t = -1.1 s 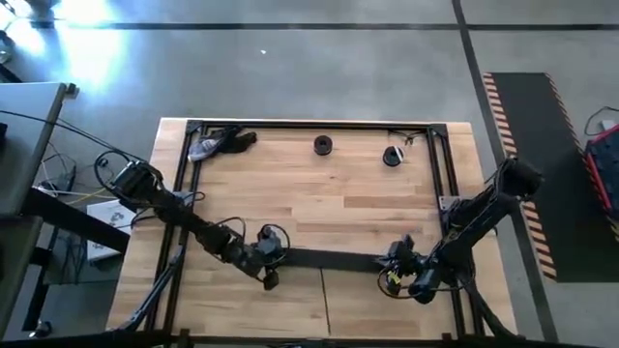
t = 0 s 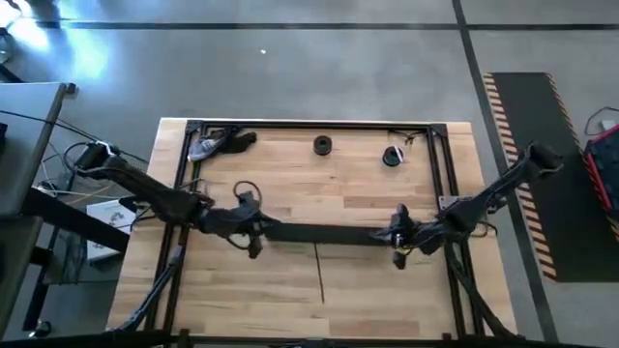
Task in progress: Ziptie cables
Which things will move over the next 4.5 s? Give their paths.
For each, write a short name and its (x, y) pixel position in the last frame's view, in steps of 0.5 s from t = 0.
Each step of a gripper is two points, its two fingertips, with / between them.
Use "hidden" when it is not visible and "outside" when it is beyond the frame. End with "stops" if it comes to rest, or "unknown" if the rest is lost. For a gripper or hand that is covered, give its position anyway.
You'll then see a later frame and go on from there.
left gripper: (279, 225)/(280, 221) (263, 205)/(263, 202) (256, 199)/(256, 196) (246, 200)/(246, 197) stops
right gripper: (369, 233)/(370, 237) (393, 217)/(393, 219) (391, 205)/(391, 208) stops

